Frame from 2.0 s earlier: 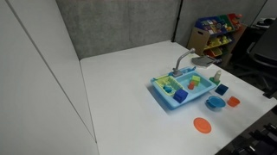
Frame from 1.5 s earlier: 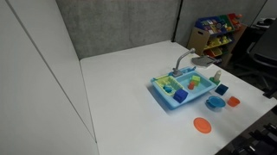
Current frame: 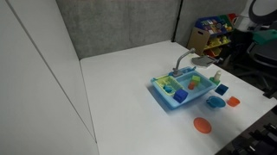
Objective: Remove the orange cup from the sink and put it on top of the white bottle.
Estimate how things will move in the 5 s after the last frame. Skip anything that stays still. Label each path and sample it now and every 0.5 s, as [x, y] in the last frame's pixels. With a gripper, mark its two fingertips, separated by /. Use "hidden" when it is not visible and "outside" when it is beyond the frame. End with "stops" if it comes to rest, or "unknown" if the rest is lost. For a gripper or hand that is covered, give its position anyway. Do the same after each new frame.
small orange cup: [191, 86] [191, 86] [191, 86] [191, 86] [191, 86] [191, 86] [191, 86] [191, 86] [192, 84] [193, 80] [198, 76]
gripper: [231, 61]/[221, 64] [223, 71]/[212, 75] [221, 74]/[211, 77] [217, 76]/[207, 80] [206, 78]/[197, 81] [200, 82]/[191, 85] [196, 83]/[188, 87] [193, 83]/[186, 87] [192, 83]/[189, 84] [194, 78]/[190, 79] [198, 74]/[194, 75]

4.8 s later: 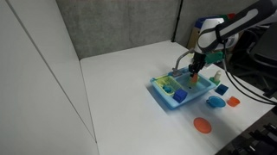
small orange cup: [194, 78] [204, 72] [215, 68] [222, 66] [225, 65] [224, 66] [222, 67] [222, 68] [223, 70] stops
gripper: [195, 75]/[192, 77] [205, 71]/[201, 72] [217, 66]/[213, 67] [225, 64]/[221, 64] [227, 64]/[223, 64] [225, 65]/[220, 65] [224, 65]/[219, 65] [224, 66]/[219, 67] [225, 67]/[217, 67] [226, 65]/[215, 66] [226, 61]/[214, 62]

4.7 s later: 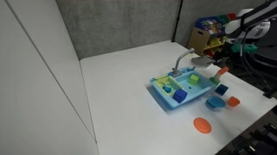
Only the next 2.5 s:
gripper: [226, 65]/[214, 65] [226, 59]/[215, 61] [229, 56]/[218, 58] [235, 51]/[224, 55] [245, 43]/[234, 48] [262, 28]/[251, 33]

